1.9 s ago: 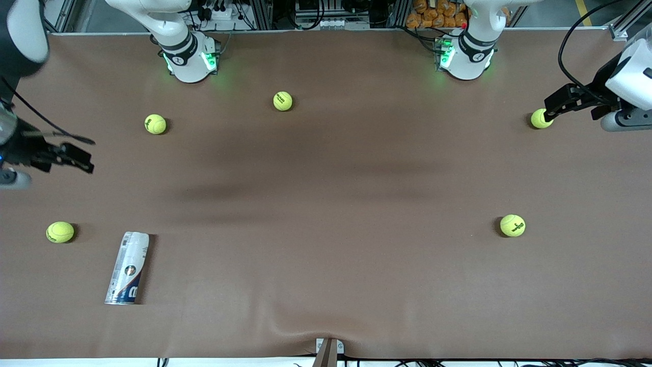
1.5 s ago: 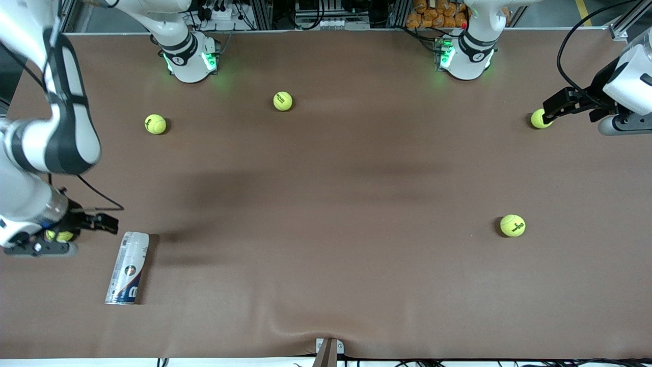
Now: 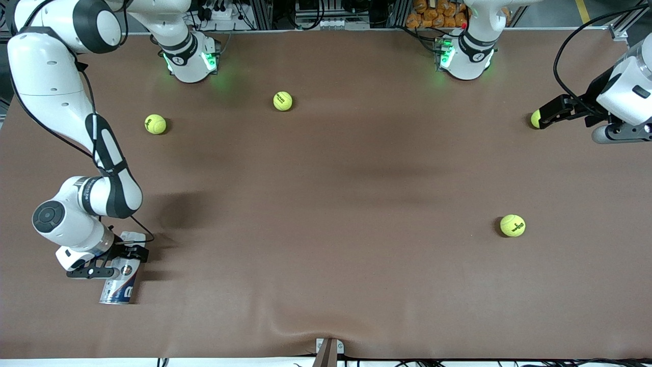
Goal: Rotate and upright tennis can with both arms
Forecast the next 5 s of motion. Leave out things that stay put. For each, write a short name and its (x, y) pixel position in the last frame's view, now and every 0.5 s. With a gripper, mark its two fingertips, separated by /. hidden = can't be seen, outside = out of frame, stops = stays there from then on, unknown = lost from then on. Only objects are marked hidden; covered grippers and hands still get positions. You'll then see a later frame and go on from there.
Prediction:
white and blue tennis can: (123, 268) (162, 268) (202, 267) (240, 266) (273, 245) (306, 225) (319, 217) (319, 224) (320, 232) stops
robot's left gripper: (542, 126)/(584, 123) (541, 127)/(583, 125) (541, 127)/(584, 125) (549, 128)/(592, 125) (548, 129)/(590, 126) (546, 131)/(588, 128) (539, 138)/(579, 135) (531, 146)/(570, 143) (505, 160)/(538, 160) (470, 179)/(497, 177) (434, 190)/(456, 187)
robot's right gripper: (116, 260)/(143, 260) (123, 265)/(143, 263) (159, 275)/(173, 268) (229, 267)/(242, 253) (298, 243)/(303, 225) (319, 229)/(319, 211) (313, 230)/(312, 212) (314, 236)/(313, 211) (307, 219)/(317, 192) (250, 242)/(275, 220) (151, 249)/(186, 235)

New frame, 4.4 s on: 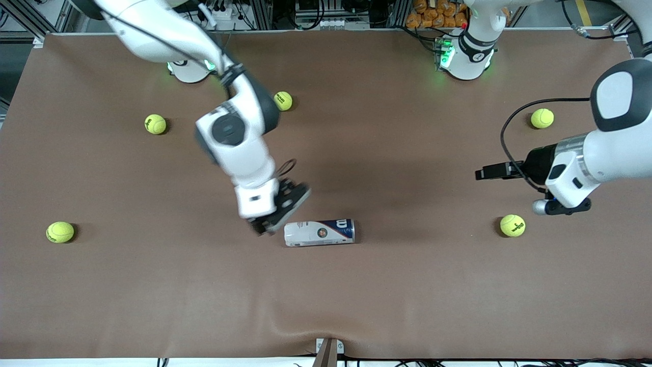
white and blue tennis can: (320, 232) (320, 232) (320, 232) (320, 232) (320, 232) (320, 232) (321, 234) (324, 238) (327, 243) (329, 223) (329, 198)
robot's left gripper: (476, 176)/(504, 175) (441, 188)/(464, 186) (405, 193)/(421, 187) (389, 192)/(400, 187) (381, 212)/(387, 211) (359, 224)/(366, 222) (351, 231)/(357, 229) (342, 232)/(345, 231) (344, 241)/(344, 241) (353, 233)/(354, 233) (326, 194)/(327, 193)
robot's right gripper: (270, 233)/(292, 209) (166, 255)/(200, 240) (93, 222)/(134, 213) (14, 178)/(64, 175) (23, 142)/(66, 141) (10, 137)/(53, 137) (5, 128)/(48, 131) (11, 137)/(54, 140) (1, 143)/(46, 142) (7, 133)/(50, 135) (10, 128)/(54, 127)

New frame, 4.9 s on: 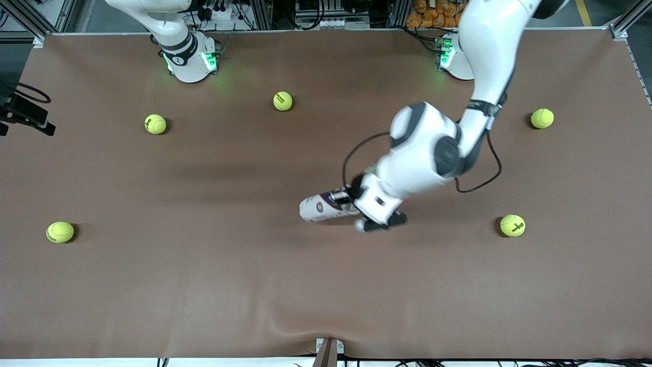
white and blue tennis can: (329, 205) (328, 178) stops
robot's left gripper: (332, 203)/(333, 202) (320, 169)/(321, 169) (318, 168)/(319, 167) (306, 169)/(316, 168) (290, 167)/(323, 164) (369, 155)/(410, 149) (483, 133)/(523, 121) (557, 117)/(605, 103) (550, 138)/(592, 128) (539, 137)/(583, 133) (536, 138)/(580, 134)
robot's right gripper: (8, 131)/(52, 131) (13, 126)/(57, 125) (14, 128)/(59, 127) (13, 128)/(58, 128) (15, 128)/(59, 127) (21, 129)/(65, 128) stops

